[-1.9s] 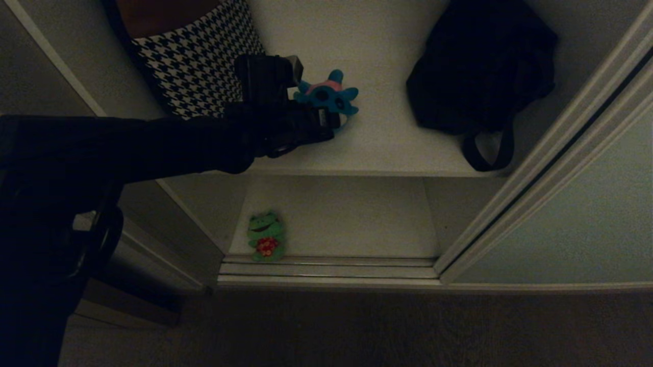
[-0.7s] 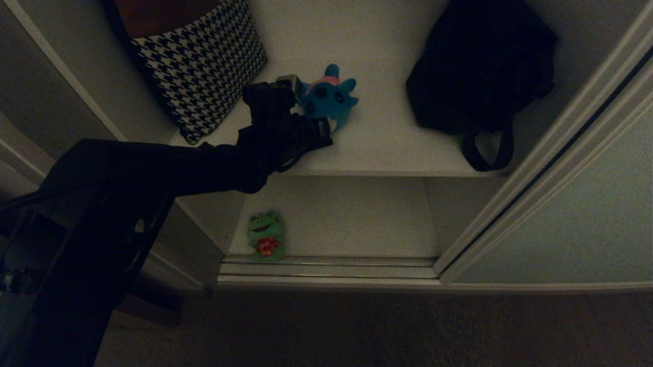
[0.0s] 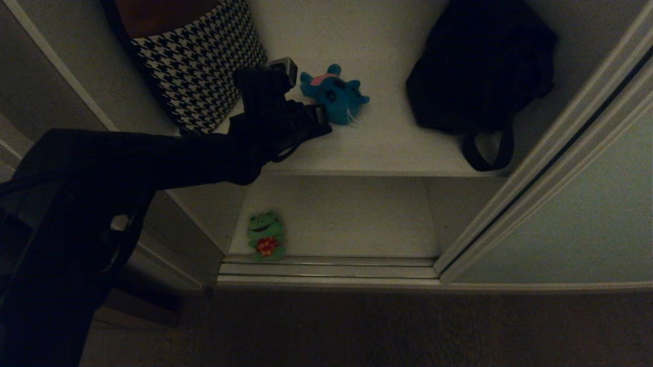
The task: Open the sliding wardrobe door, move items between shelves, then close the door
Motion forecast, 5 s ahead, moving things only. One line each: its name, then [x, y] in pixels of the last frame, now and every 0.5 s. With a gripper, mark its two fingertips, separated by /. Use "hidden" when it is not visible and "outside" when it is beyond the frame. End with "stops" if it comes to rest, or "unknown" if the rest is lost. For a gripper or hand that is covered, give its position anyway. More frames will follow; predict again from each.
blue plush toy: [334, 96] [331, 96] [333, 108] [335, 116] [335, 116] [335, 116] [333, 114] stops
frosted glass sliding door: [580, 209] [580, 209] [582, 239] [584, 260] stops
robot's left gripper: [319, 113]/[320, 113] [317, 115]/[318, 115] [312, 108]/[313, 108] [314, 94]/[315, 94] [312, 111]/[332, 108] [304, 120]/[339, 115] [305, 128]/[344, 121] [306, 129]/[344, 120] [310, 130]/[348, 119] [314, 127]/[351, 115] [316, 131]/[353, 120]

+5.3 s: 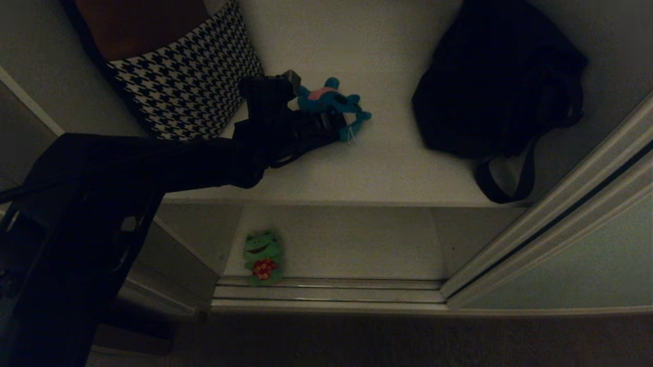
blue plush toy: [334, 110] [334, 110] [336, 101] [320, 101] [281, 111] [240, 124] [222, 119] [232, 155] [264, 244] [284, 263] [303, 270]
frosted glass sliding door: [584, 260] [584, 260] [584, 260] [584, 260] [584, 260] [584, 260] [581, 226] [580, 208] stops
robot's left gripper: [317, 129]/[353, 119] [326, 128]/[345, 124] [334, 115]/[339, 114] [321, 121]/[328, 120] [277, 131]/[285, 130] [235, 151]/[243, 150] [219, 141]/[227, 140] [227, 171]/[235, 171] [254, 265]/[261, 266] [278, 279]/[284, 280] [297, 278]/[302, 279]

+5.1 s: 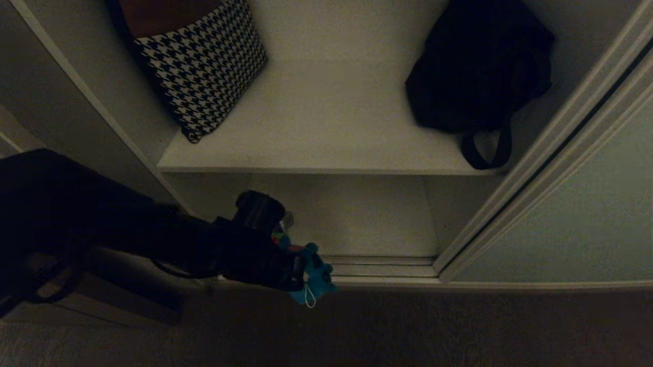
blue plush toy: [305, 271] [315, 266] [320, 255] [323, 225] [320, 214] [319, 217] [318, 218] [314, 226] [311, 234] stops
robot's left gripper: [298, 280]/[303, 280] [308, 274]/[314, 274] [316, 264]/[321, 265] [319, 232]/[324, 232] [318, 222]/[322, 223] [316, 230]/[320, 231] [313, 224]/[317, 225] [310, 217]/[314, 218] [304, 211]/[322, 216] [299, 207]/[324, 213] [302, 221]/[315, 223]

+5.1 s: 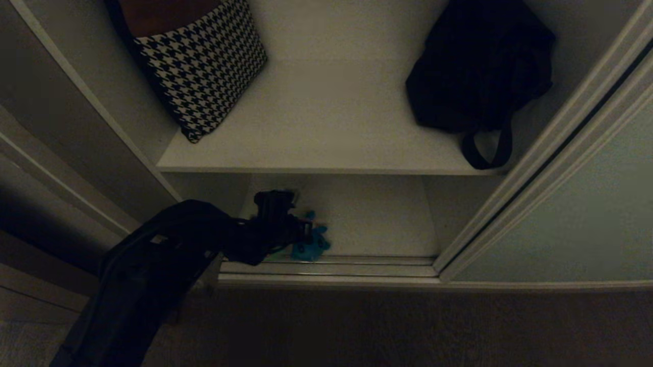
robot's left gripper: [305, 226]/[311, 227] [291, 258]/[291, 258] [250, 255]/[251, 256] [134, 238]/[135, 238] [18, 324]/[19, 324] outside outside stops

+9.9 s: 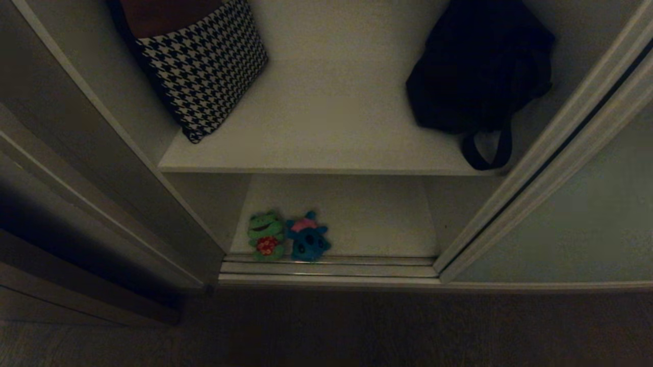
frosted glass sliding door: [580, 207] [580, 207] [579, 203] [577, 197] [570, 180] [560, 164] [552, 157] [549, 156] [550, 156] [550, 156] [544, 153]
robot's right gripper: outside outside outside [641, 90]/[641, 91] [606, 79]/[606, 80] outside outside [639, 28]/[639, 28] [581, 37]/[582, 37] [553, 44]/[554, 44] [529, 42]/[530, 42]

